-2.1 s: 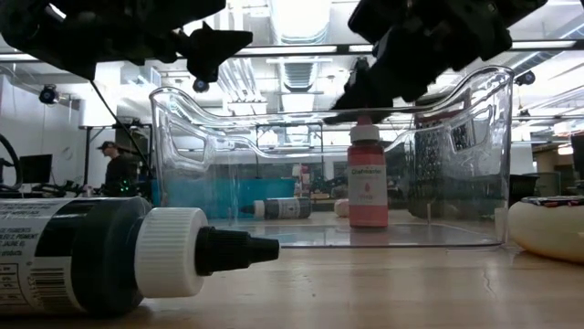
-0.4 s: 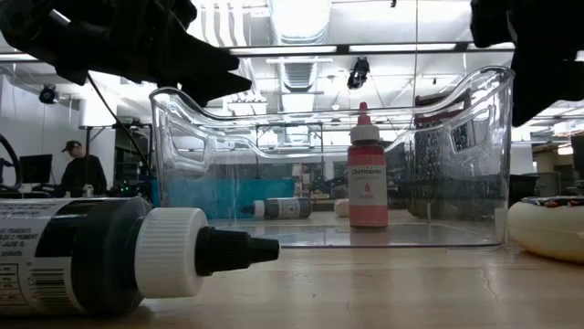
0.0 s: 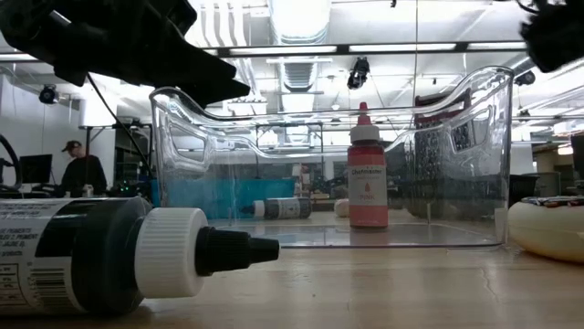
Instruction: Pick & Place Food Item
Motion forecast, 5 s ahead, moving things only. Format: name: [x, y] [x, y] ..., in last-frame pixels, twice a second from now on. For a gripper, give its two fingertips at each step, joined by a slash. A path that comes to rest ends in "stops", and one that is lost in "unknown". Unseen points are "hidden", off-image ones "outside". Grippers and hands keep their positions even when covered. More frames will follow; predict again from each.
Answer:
red food coloring bottle: hidden hidden hidden hidden hidden hidden hidden hidden [568, 200] [555, 191] [511, 131]
robot's left gripper: [249, 90]/[234, 74] [249, 87]/[231, 72] [248, 87]/[227, 73] [248, 86]/[226, 72] [247, 89]/[225, 76] [246, 89]/[224, 76] [246, 89]/[223, 75] [246, 89]/[223, 75] [246, 89]/[223, 75] [246, 89]/[223, 75] [250, 74]/[228, 57]
robot's right gripper: outside outside outside outside outside outside outside outside outside [528, 194]/[537, 199] [474, 131]/[480, 133]

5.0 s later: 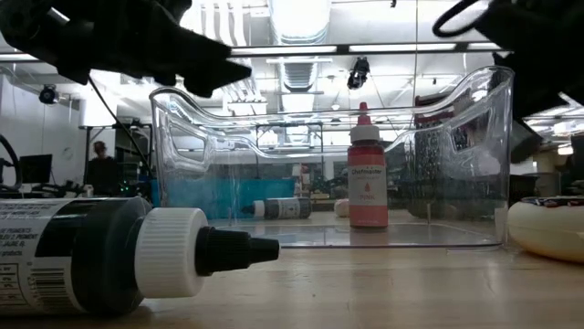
red food coloring bottle: [507, 127] [446, 53] [438, 45] hidden [313, 4] [303, 6] [294, 8] [289, 10] [289, 11] [290, 13] [290, 18]
robot's left gripper: [250, 71]/[228, 52] [256, 21]/outside [255, 7]/outside outside outside outside outside outside outside outside outside
robot's right gripper: [471, 126]/[477, 128] [427, 49]/[432, 50] [410, 47]/[414, 48] outside outside outside/[278, 4] outside outside outside outside/[279, 3] outside/[279, 17]

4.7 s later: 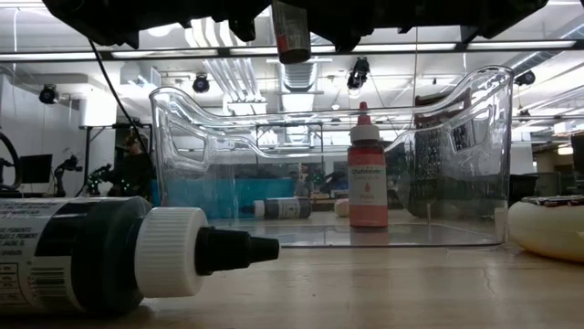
red food coloring bottle: [290, 15] [290, 20] [286, 30] [275, 50] [271, 80] [306, 120] [300, 130] stops
robot's left gripper: outside outside outside [286, 16]/[281, 6] [281, 52]/[276, 41] [320, 82]/[317, 73] [317, 91]/[314, 83] stops
robot's right gripper: outside/[279, 10] [280, 21]/[284, 41] [298, 29]/[302, 44] [315, 19]/[313, 38] [329, 8]/[324, 29] [354, 3]/[342, 30] [317, 34]/[308, 61] [311, 50]/[304, 76] [305, 65]/[302, 79] [311, 69]/[308, 79] [308, 71]/[306, 79]

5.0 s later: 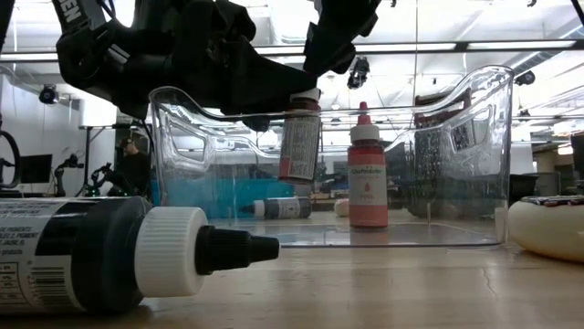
pink food coloring bottle: [367, 171] [367, 171] [367, 171] [380, 171] [388, 171] stops
red food coloring bottle: [301, 129] [297, 140] [297, 138] [316, 149] [330, 158] [334, 171] stops
robot's left gripper: [318, 90]/[314, 82] [317, 96]/[313, 89] [317, 94]/[314, 86] [315, 75]/[299, 49] [257, 46]/[237, 22] [245, 46]/[225, 23] [245, 46]/[226, 23] [245, 46]/[226, 23] [246, 58]/[231, 38] [224, 125]/[211, 114] [155, 133]/[131, 117]
robot's right gripper: [308, 71]/[306, 79] [308, 91]/[308, 92] [312, 91]/[311, 92] [326, 97]/[325, 98] [333, 103]/[332, 104] [332, 121]/[332, 121] [333, 119]/[331, 122] [335, 112]/[327, 125] [326, 62]/[319, 76] [330, 47]/[322, 56] [350, 22]/[342, 32]

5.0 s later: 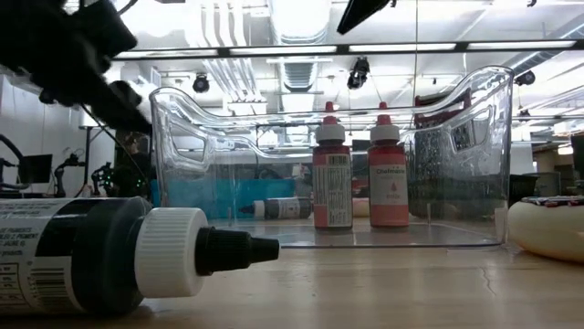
robot's left gripper: [155, 133]/[131, 117] [55, 184]/[17, 172] [5, 201]/outside outside [7, 235]/outside [108, 228]/[96, 226] [173, 203]/[175, 208] [171, 211]/[170, 204] [162, 235]/[160, 226] [160, 235]/[154, 224] [161, 233]/[159, 230]
robot's right gripper: [350, 22]/[342, 32] [369, 10]/[357, 23] [379, 12]/[363, 27] [380, 13]/[364, 28] [384, 14]/[366, 30] [385, 16]/[367, 31] [388, 19]/[370, 33] [398, 18]/[376, 35] stops

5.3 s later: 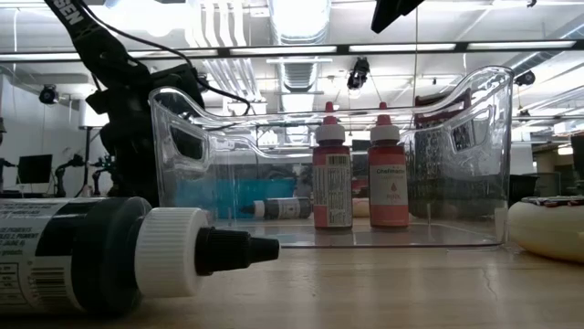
red food box: [164, 220] [157, 207] [171, 179] [189, 148] [207, 117] [222, 112] [234, 138] [237, 168] [236, 182] [233, 192] hidden
robot's left gripper: [158, 230]/[158, 230] [163, 206]/[163, 206] [169, 176]/[169, 176] [187, 143]/[187, 143] [208, 98]/[208, 98] [220, 94]/[220, 94] [233, 115]/[233, 115] [237, 156]/[237, 156] [232, 173]/[232, 173] [229, 197]/[229, 197] [229, 203]/[229, 203]
robot's right gripper: [401, 13]/[378, 30] [395, 13]/[373, 30] [385, 36]/[364, 50] [366, 43]/[347, 55] outside outside outside outside stops

